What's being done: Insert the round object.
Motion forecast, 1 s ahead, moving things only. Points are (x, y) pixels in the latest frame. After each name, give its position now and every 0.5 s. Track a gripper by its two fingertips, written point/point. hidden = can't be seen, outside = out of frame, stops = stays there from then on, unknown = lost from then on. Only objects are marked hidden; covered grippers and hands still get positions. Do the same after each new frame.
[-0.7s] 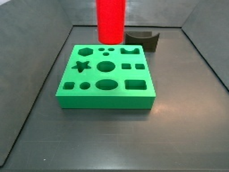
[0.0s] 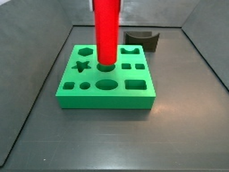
red cylinder peg: (107, 29) (105, 33) (106, 36)
robot gripper: (92, 11)/(121, 12) (92, 21)/(118, 22) (93, 25)/(119, 26)

